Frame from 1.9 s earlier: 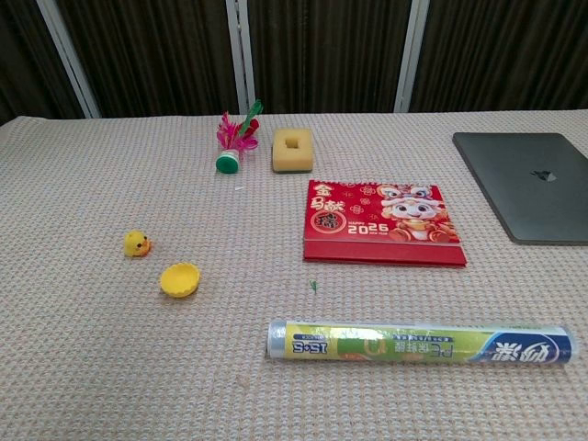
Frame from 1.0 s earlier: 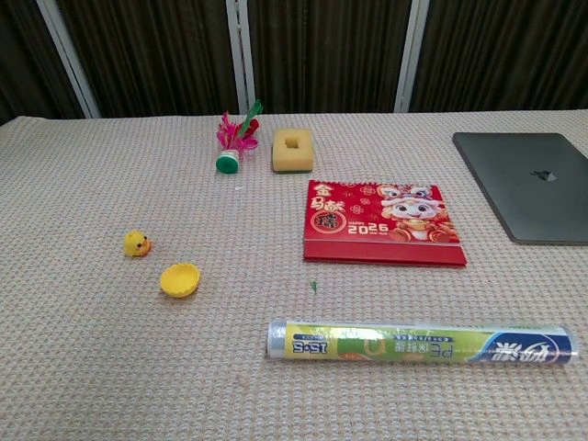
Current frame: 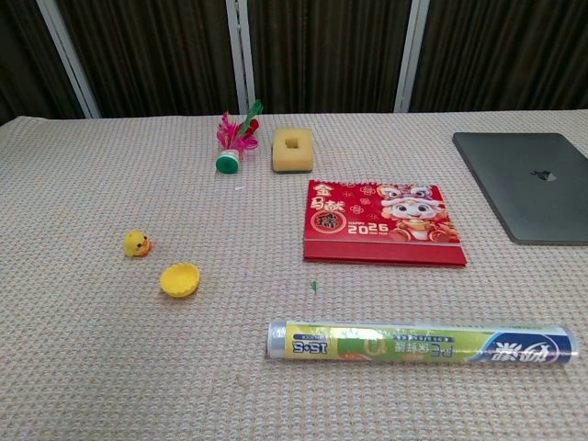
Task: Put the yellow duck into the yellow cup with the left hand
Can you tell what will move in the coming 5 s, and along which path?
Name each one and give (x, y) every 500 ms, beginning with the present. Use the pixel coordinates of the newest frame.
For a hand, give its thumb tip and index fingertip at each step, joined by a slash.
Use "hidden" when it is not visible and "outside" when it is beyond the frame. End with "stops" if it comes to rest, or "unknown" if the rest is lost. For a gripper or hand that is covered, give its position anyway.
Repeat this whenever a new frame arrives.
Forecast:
left robot hand: outside outside (22, 212)/(60, 145) (57, 228)/(92, 163) (105, 241)/(137, 179) (123, 247)/(151, 194) (128, 259)/(150, 222) (135, 259)/(152, 231) (134, 253)/(149, 231) stops

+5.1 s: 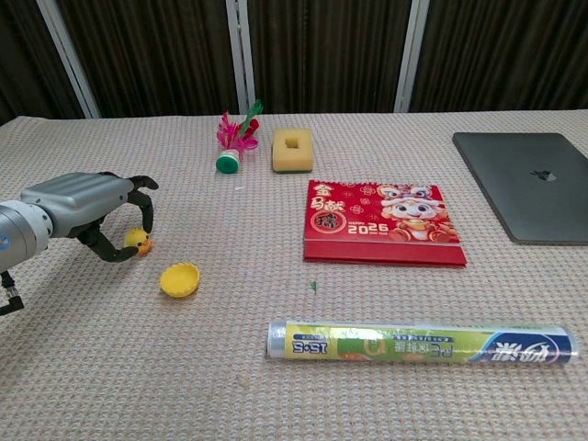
yellow toy duck: (138, 242) (144, 215) (167, 214) (176, 226) (164, 238) (164, 258) (165, 274) (167, 273) (175, 272) (177, 276) (177, 277)
left robot hand: (137, 250)/(148, 232) (143, 225)/(155, 205) (166, 224)/(179, 203) (175, 237)/(188, 215) (162, 250)/(176, 226) (162, 270)/(175, 246) (162, 285)/(176, 261) (164, 284)/(178, 261) (174, 282)/(187, 259) (176, 287)/(188, 262) (171, 289)/(188, 255)

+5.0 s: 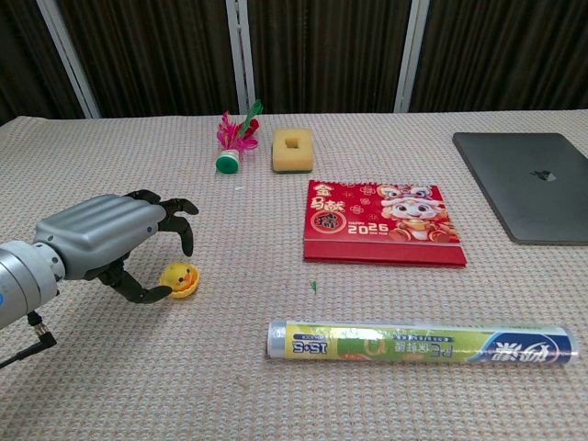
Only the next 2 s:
left robot hand: (171, 289)/(188, 255) (135, 230)/(158, 189) (70, 192)/(106, 143) outside outside

